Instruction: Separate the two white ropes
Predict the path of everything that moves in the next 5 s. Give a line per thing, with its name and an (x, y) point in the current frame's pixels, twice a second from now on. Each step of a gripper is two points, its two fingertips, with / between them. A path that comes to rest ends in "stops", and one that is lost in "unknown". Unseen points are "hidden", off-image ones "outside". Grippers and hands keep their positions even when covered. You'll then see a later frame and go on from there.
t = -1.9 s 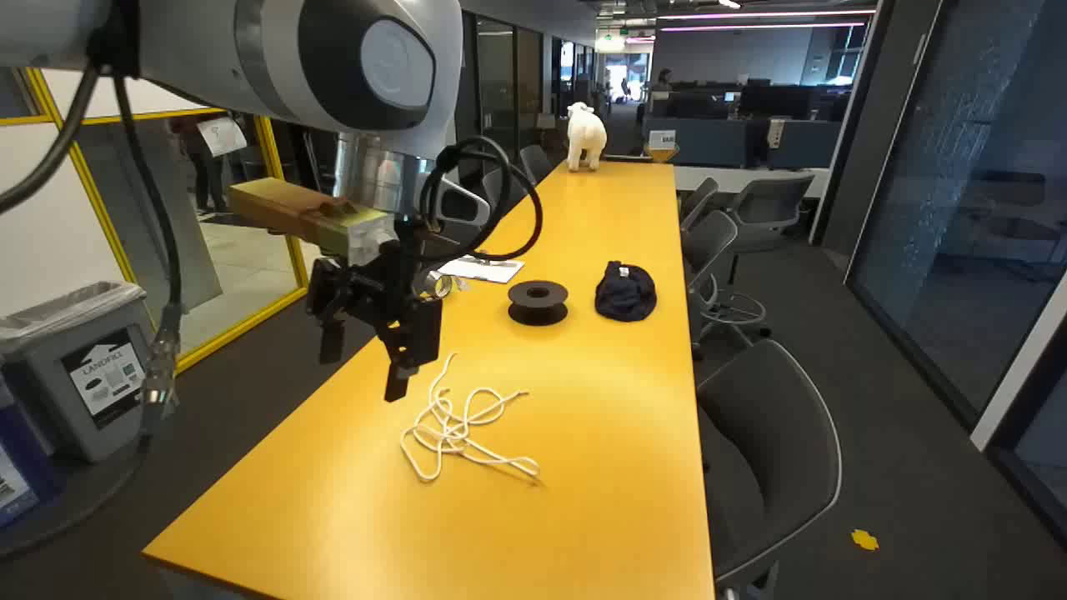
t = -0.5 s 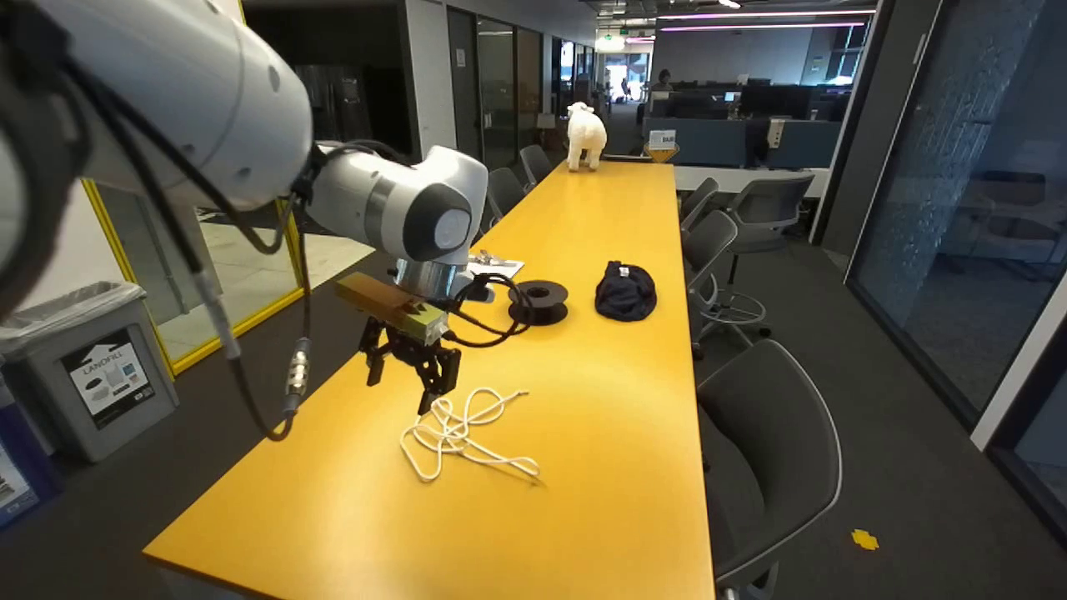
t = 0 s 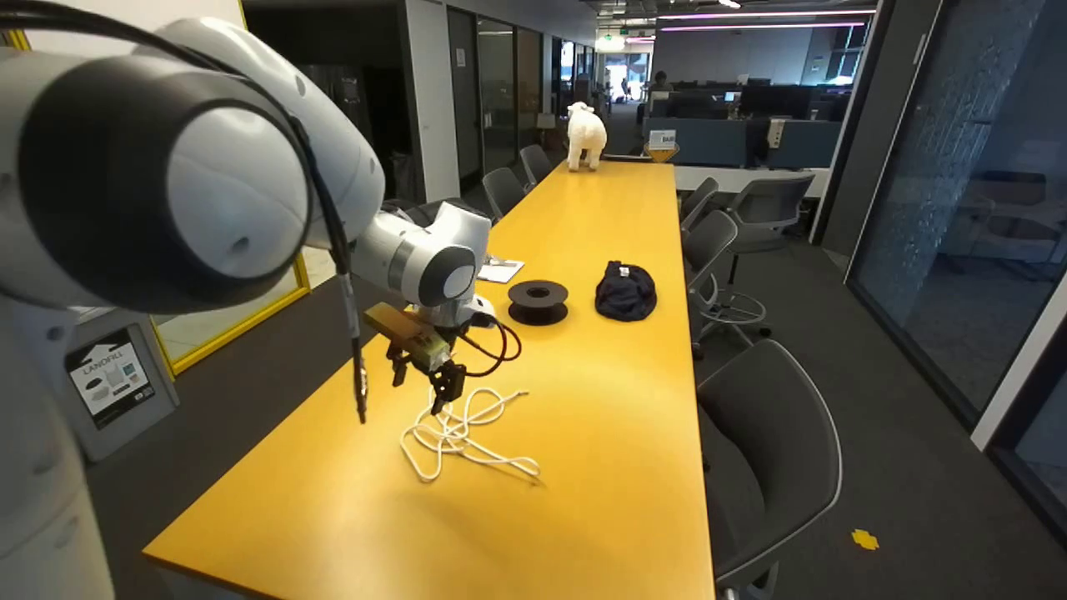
gripper: (436, 413)/(400, 388) (444, 422)/(408, 403) (464, 427)/(427, 416) (482, 425)/(448, 413) (493, 435)/(459, 423) (493, 438)/(459, 427) (493, 440)/(459, 429) (493, 443)/(462, 433) (484, 440)/(473, 437) (480, 441)/(479, 441) (502, 408)/(501, 408)

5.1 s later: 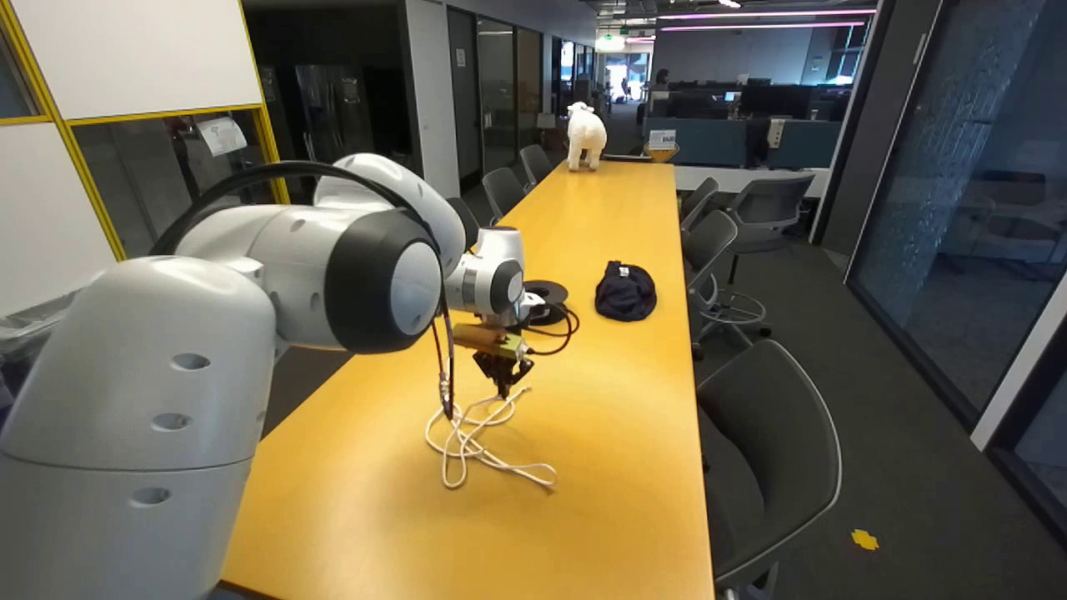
white rope: (483, 428) (494, 396) (500, 342) (520, 312) (545, 287) (597, 297) (617, 330) (614, 378) (602, 405) (596, 410) (589, 417)
gripper: (505, 398)/(503, 398) (508, 317)/(507, 317) (508, 217)/(507, 217) (517, 157)/(516, 158) (564, 138)/(563, 138) (620, 104)/(618, 105) (639, 139)/(638, 140) (638, 203)/(637, 204) (633, 226)/(632, 227) (624, 240)/(622, 240) (617, 260)/(616, 260)

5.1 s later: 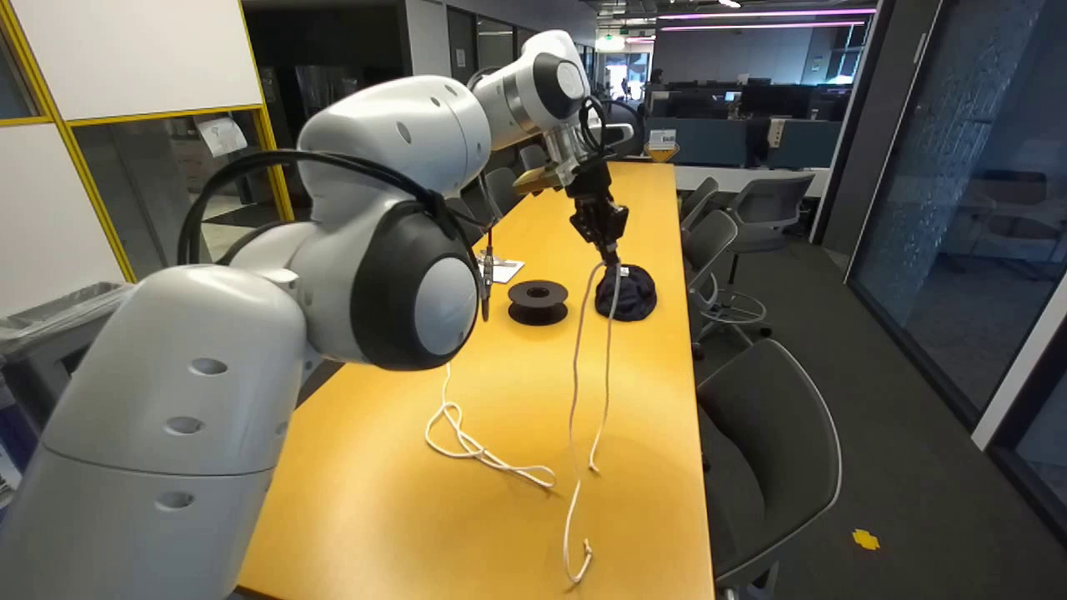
white rope: (589, 418) (571, 431) (560, 440) (554, 444) (549, 444) (543, 441) (537, 439) stops
gripper: (615, 264)/(614, 264) (583, 304)/(582, 304) (559, 333)/(557, 332) (544, 349)/(542, 349) (512, 350)/(511, 349) (496, 337)/(495, 336) (492, 345)/(491, 344) (493, 353)/(486, 343) (499, 361)/(480, 338) (493, 369)/(470, 345) (489, 378)/(463, 357)

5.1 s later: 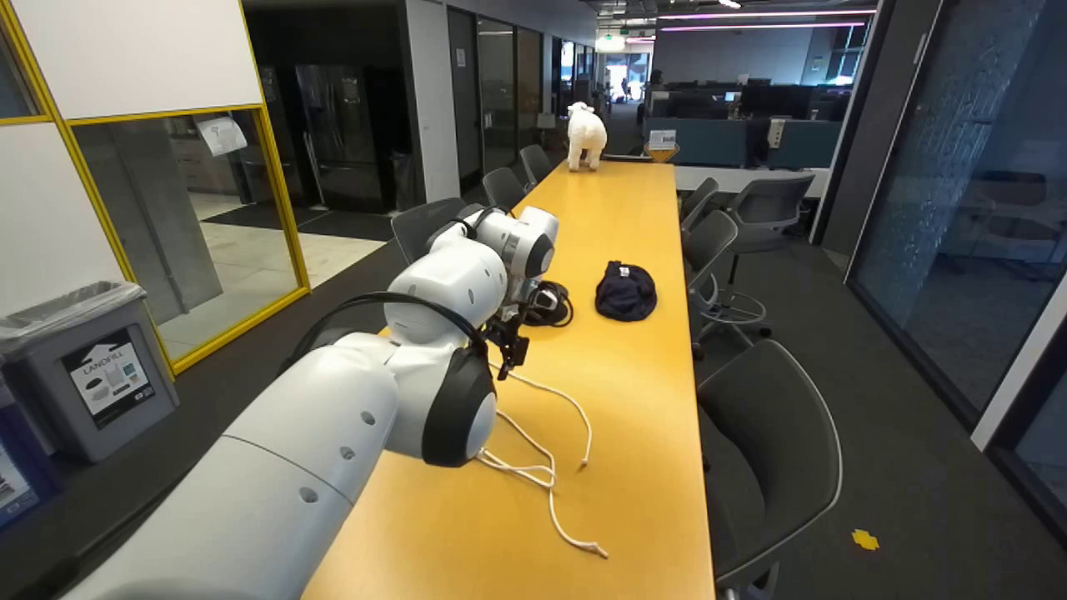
gripper: (500, 381)/(474, 361) (547, 395)/(525, 376) (539, 424)/(518, 403) (522, 423)/(504, 400) (516, 420)/(496, 399) (489, 429)/(469, 407) (461, 447)/(444, 420) (474, 476)/(461, 442) (492, 469)/(480, 434) (472, 470)/(459, 437) (481, 474)/(467, 442)

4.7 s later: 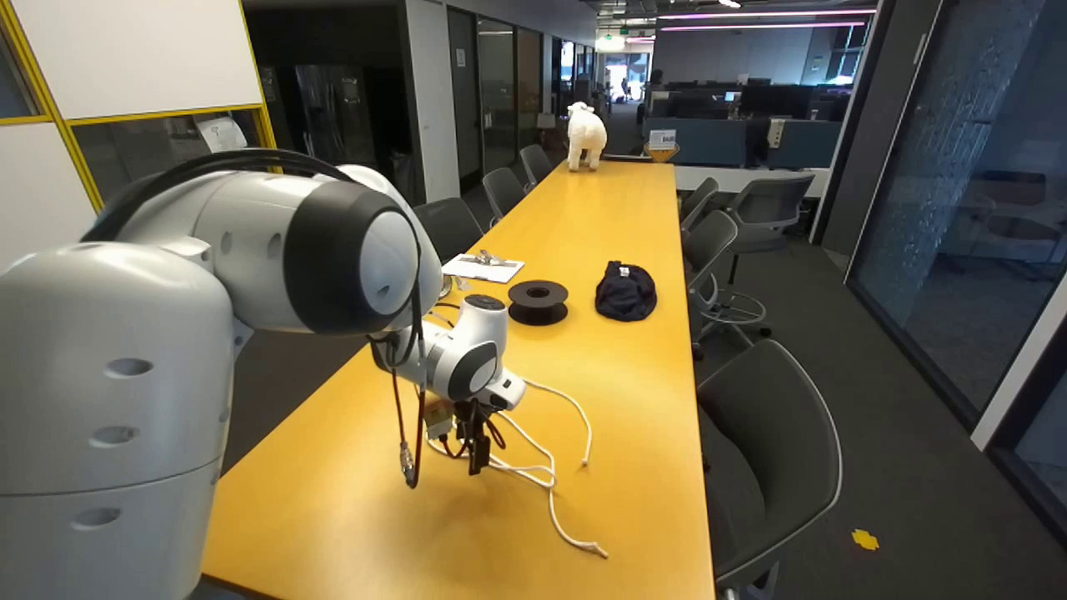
white rope: (478, 440) (478, 440) (478, 440) (480, 441) (479, 443) (473, 447) (463, 454) (456, 460) (455, 461) (455, 466) (455, 470)
gripper: (474, 473)/(461, 440) (483, 474)/(470, 442) (485, 474)/(474, 447) (481, 468)/(477, 459) (478, 468)/(476, 465) (456, 483)/(454, 480) (414, 516)/(413, 513) (395, 526)/(393, 523) (397, 526)/(395, 523) (409, 532)/(403, 518) (461, 524)/(450, 489)

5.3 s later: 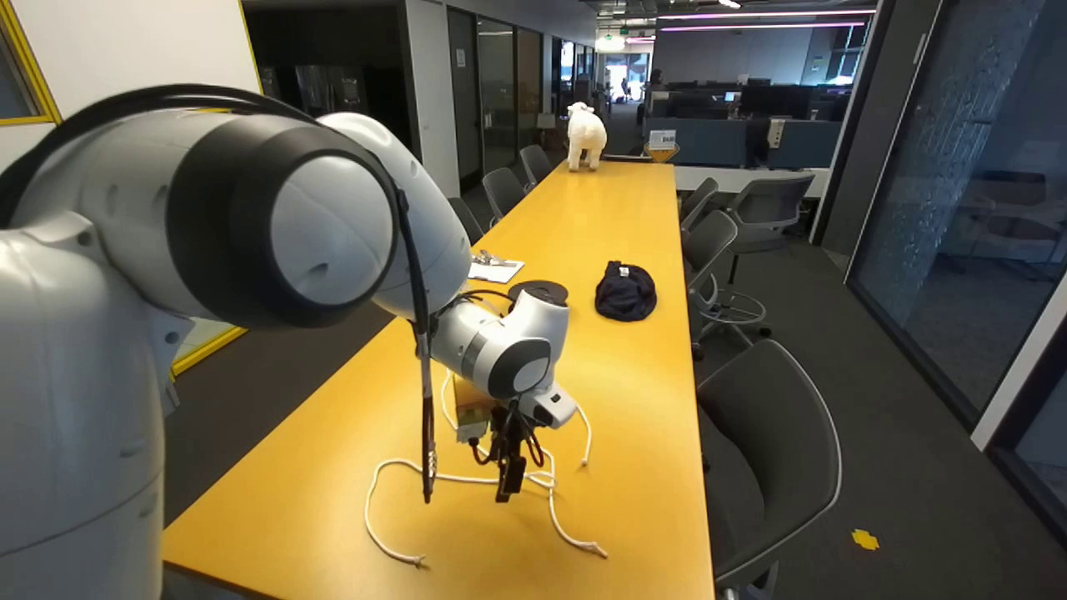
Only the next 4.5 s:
white rope: (455, 470) (455, 470) (455, 470) (455, 470) (454, 471) (448, 472) (434, 471) stops
gripper: (501, 501)/(493, 463) (546, 502)/(547, 464) (545, 517)/(551, 481) (540, 522)/(547, 487) (542, 511)/(548, 476) (525, 533)/(532, 501) (491, 550)/(496, 522) (486, 550)/(488, 524) (503, 505)/(488, 476) (462, 468)/(431, 441)

